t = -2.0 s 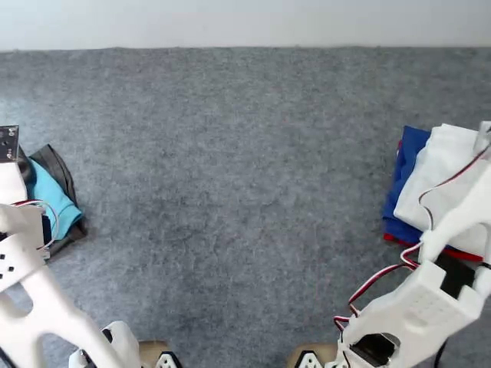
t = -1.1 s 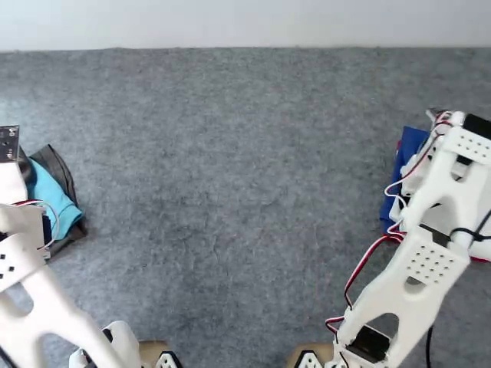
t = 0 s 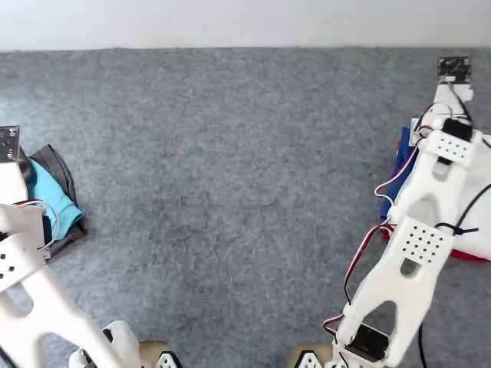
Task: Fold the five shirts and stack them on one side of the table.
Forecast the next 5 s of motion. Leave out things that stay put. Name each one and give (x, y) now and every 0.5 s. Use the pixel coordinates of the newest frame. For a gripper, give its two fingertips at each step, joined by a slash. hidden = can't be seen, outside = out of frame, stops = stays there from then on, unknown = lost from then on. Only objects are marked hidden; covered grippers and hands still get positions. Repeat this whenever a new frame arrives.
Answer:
dark brown printed T-shirt: (29, 199) (29, 199) (29, 199) (29, 199) (29, 199) (29, 199) (22, 199) (13, 196) (68, 186) (210, 183) (220, 208)
turquoise shirt: (35, 199) (35, 199) (35, 199) (35, 199) (35, 199) (35, 199) (34, 192) (36, 181) stops
left gripper: (21, 205)/(14, 205) (21, 205)/(14, 205) (35, 215)/(18, 215) outside outside outside outside outside outside (213, 121)/(207, 118) (164, 178)/(158, 173)
right gripper: (434, 137)/(443, 138) (431, 127)/(442, 127) (422, 127)/(432, 126) (406, 158)/(415, 157) (389, 190)/(398, 189) (373, 222)/(381, 221) (373, 222)/(381, 221) (373, 222)/(381, 221) (379, 224)/(387, 223) (394, 229)/(402, 229) (393, 229)/(401, 229)

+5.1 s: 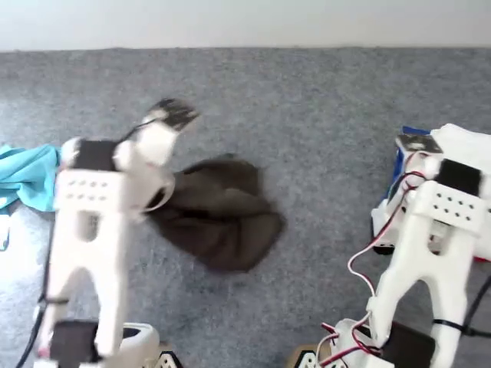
dark brown printed T-shirt: (215, 214) (194, 233) (180, 245) (180, 245) (180, 245) (180, 245) (180, 245) (180, 245) (180, 243) (160, 240) (144, 250)
left gripper: (151, 192)/(146, 187) (130, 212)/(118, 204) (153, 220)/(134, 207) (210, 217)/(186, 199) (216, 224)/(189, 205) (215, 226)/(189, 206) (214, 227)/(190, 208) (208, 226)/(197, 217) (178, 198)/(172, 194) (54, 207)/(47, 207) (10, 235)/(5, 237)
right gripper: (392, 228)/(400, 228) (364, 225)/(372, 223) (348, 222)/(355, 220) (348, 222)/(355, 220) (351, 222)/(359, 220) (360, 222)/(367, 221) (365, 222)/(373, 221) (365, 222)/(373, 221) (365, 222)/(373, 221) (337, 213)/(346, 210) (264, 227)/(275, 218)

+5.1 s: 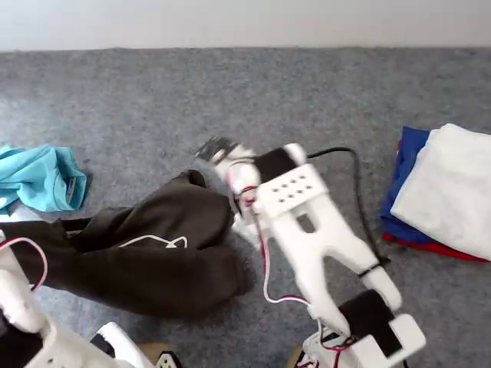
dark brown printed T-shirt: (141, 253) (140, 255) (140, 257) (139, 258) (138, 260) (138, 260) (138, 260) (139, 258) (153, 219) (180, 212) (185, 221)
left gripper: (7, 241)/(2, 244) (8, 245)/(2, 248) (8, 247)/(2, 250) (8, 247)/(2, 250) (8, 246)/(2, 249) (8, 245)/(2, 248) (8, 245)/(2, 248) (10, 245)/(3, 248) (18, 204)/(11, 206) (48, 188)/(41, 189) (53, 197)/(45, 198)
right gripper: (247, 232)/(259, 221) (209, 253)/(222, 237) (180, 253)/(194, 234) (171, 248)/(185, 230) (172, 264)/(187, 246) (175, 262)/(189, 245) (182, 264)/(189, 255) (188, 250)/(194, 244) (240, 189)/(246, 184) (302, 168)/(308, 163) (295, 200)/(303, 193)

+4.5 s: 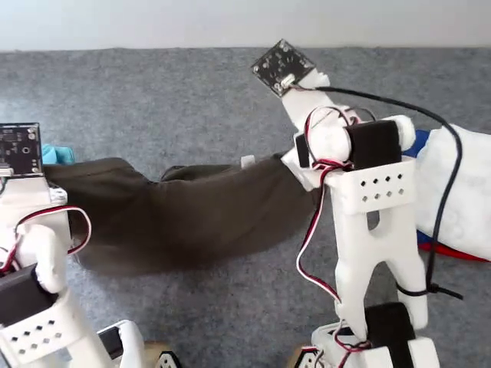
dark brown printed T-shirt: (180, 212) (185, 221) (190, 230) (195, 239) stops
left gripper: (48, 188)/(41, 189) (53, 197)/(45, 198) (58, 207)/(50, 208) (62, 216)/(54, 217) stops
right gripper: (302, 168)/(308, 163) (295, 200)/(303, 193) (287, 233)/(298, 223) (280, 265)/(292, 254) (264, 261)/(280, 247) (248, 256)/(268, 240) (258, 258)/(280, 243) (254, 268)/(275, 254) (244, 272)/(264, 256) (244, 279)/(263, 262) (247, 286)/(265, 269)

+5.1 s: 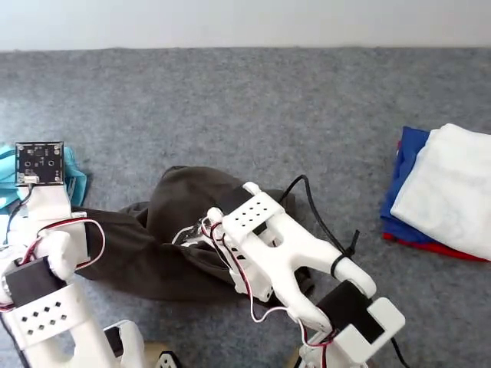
dark brown printed T-shirt: (197, 241) (197, 241) (197, 241) (197, 241) (197, 241) (194, 238) (193, 232) (200, 217) (208, 202) (213, 190) (214, 196)
right gripper: (247, 287)/(265, 270) (237, 301)/(254, 280) (234, 299)/(250, 278) (241, 294)/(258, 274) (246, 297)/(252, 291) (253, 268)/(259, 262) (273, 236)/(280, 231) (348, 194)/(355, 191) (422, 152)/(430, 151) (482, 123)/(489, 123) (482, 142)/(489, 142)

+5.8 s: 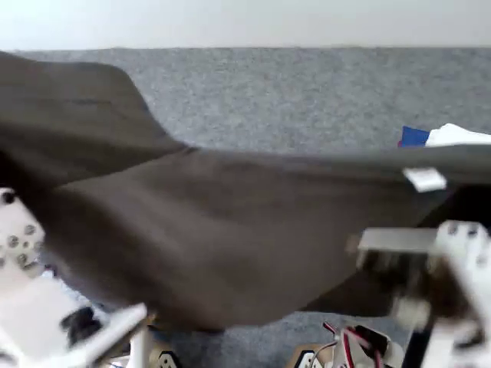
dark brown printed T-shirt: (215, 205) (234, 210) (239, 187) (241, 154) (239, 173) (240, 191) (242, 203) (242, 207) stops
left gripper: outside (104, 74)/(97, 73) (126, 37)/(120, 35) (131, 7)/(124, 6) (133, 64)/(128, 61) (146, 135)/(140, 131) (157, 197)/(152, 192) (157, 228)/(150, 222) (124, 223)/(112, 219) (90, 217)/(74, 216) (63, 213)/(44, 214)
right gripper: (482, 173)/(489, 173) (390, 153)/(397, 149) (365, 101)/(371, 97) (363, 57)/(369, 52) (356, 105)/(362, 100) (360, 143)/(366, 138) (365, 170)/(372, 165) (362, 182)/(373, 177) (337, 178)/(349, 171) (312, 173)/(325, 164) (292, 169)/(306, 159)

